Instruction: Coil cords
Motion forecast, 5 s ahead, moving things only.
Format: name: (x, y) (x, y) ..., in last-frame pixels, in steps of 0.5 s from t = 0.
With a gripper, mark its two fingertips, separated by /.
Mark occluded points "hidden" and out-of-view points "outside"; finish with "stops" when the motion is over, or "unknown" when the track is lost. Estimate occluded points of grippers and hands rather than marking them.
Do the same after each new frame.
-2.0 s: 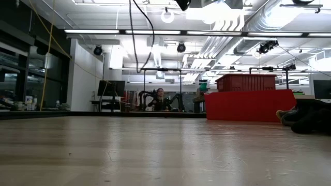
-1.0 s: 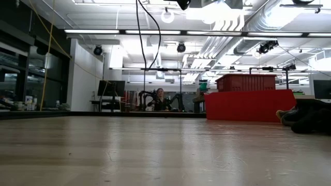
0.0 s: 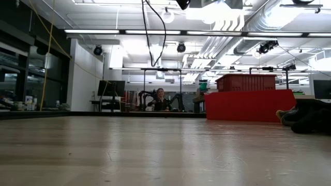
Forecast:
black power adapter with cord: (155, 33) (152, 34) (139, 32) (165, 48) (172, 49) (191, 41) (208, 44) (164, 38) (122, 35) (138, 45) (155, 56)
robot's right gripper: outside outside (167, 4)/(167, 4) (175, 59)/(175, 59) (193, 65)/(193, 65) (232, 93)/(232, 93) (265, 103)/(265, 103) (285, 94)/(284, 102) (253, 54)/(250, 66) (180, 38)/(183, 46) outside/(166, 1)

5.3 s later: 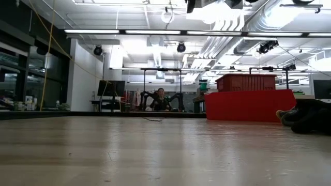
black power adapter with cord: (165, 62) (168, 62) (170, 62) (171, 61) (170, 60) (174, 59) (155, 59) (146, 60) (153, 59) (160, 59) (165, 59)

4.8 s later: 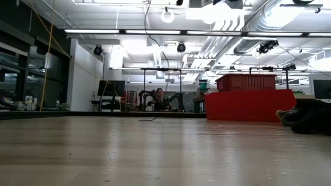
black power adapter with cord: (164, 59) (165, 59) (156, 58) (147, 58) (153, 59) (150, 58) (151, 58) (152, 59) (149, 59) stops
robot's right gripper: outside outside outside/(156, 2) (154, 4)/(157, 10) (155, 8)/(157, 13) (157, 12)/(158, 13) (157, 10)/(158, 12) (157, 12)/(158, 15) (154, 12)/(155, 15) stops

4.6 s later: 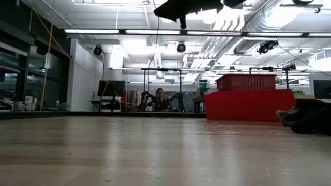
black power adapter with cord: (153, 58) (150, 57) (137, 54) (132, 52) (139, 51) (145, 52) (146, 52) (158, 50) (158, 49) (160, 49) (164, 49)
robot's right gripper: (155, 12)/(155, 14) (155, 12)/(155, 12) outside outside outside outside outside (148, 1)/(150, 7) (150, 1)/(153, 6) (149, 5)/(153, 11) (150, 7)/(152, 10)

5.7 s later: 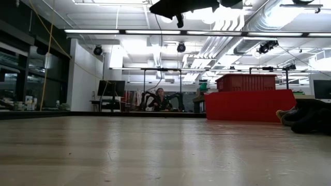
black power adapter with cord: (161, 49) (152, 39) (147, 36) (152, 36) (155, 36) (154, 39) (157, 41) (156, 41) (149, 38) (162, 39) (156, 37)
robot's right gripper: (150, 9)/(151, 11) outside outside outside outside outside outside outside (147, 5)/(150, 11) (148, 9)/(151, 14) (149, 8)/(150, 9)

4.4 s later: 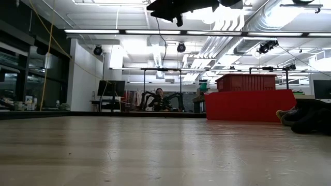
black power adapter with cord: (163, 39) (157, 37) (146, 27) (141, 20) (143, 20) (150, 24) (157, 32) (155, 61) (154, 90) (155, 108) (156, 108)
robot's left gripper: outside outside outside outside outside outside outside outside (139, 47)/(139, 47) (145, 84)/(147, 82) (155, 94)/(158, 92)
robot's right gripper: (148, 8)/(151, 13) (149, 7)/(150, 10) outside outside outside outside (152, 3)/(152, 3) (153, 6)/(155, 10) (163, 44)/(166, 48) (172, 60)/(175, 64) (171, 58)/(173, 62)

